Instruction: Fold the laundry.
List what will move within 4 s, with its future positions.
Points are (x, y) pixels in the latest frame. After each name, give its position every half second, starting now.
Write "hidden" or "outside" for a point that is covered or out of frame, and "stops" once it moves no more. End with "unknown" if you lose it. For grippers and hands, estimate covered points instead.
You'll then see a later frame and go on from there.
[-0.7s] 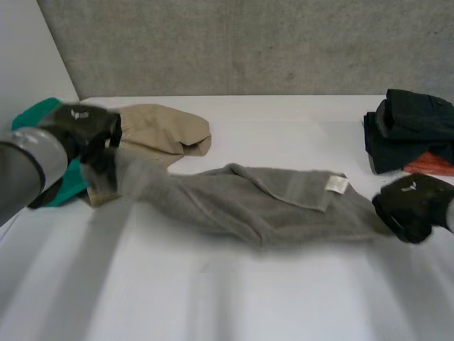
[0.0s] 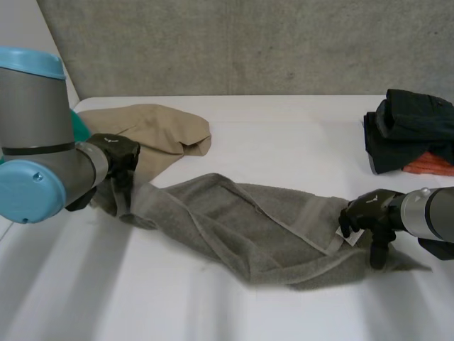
gray towel: (252, 229) (250, 208) (249, 188) (250, 183) (252, 188) (254, 193) (261, 129) (270, 20) (258, 142)
robot's left hand: (110, 180) (108, 86) (123, 132) (122, 163) (128, 186) (117, 183) (87, 235) outside (104, 152)
robot's right hand: (376, 240) (404, 103) (380, 146) (379, 211) (383, 209) (390, 206) (443, 270) outside (405, 175)

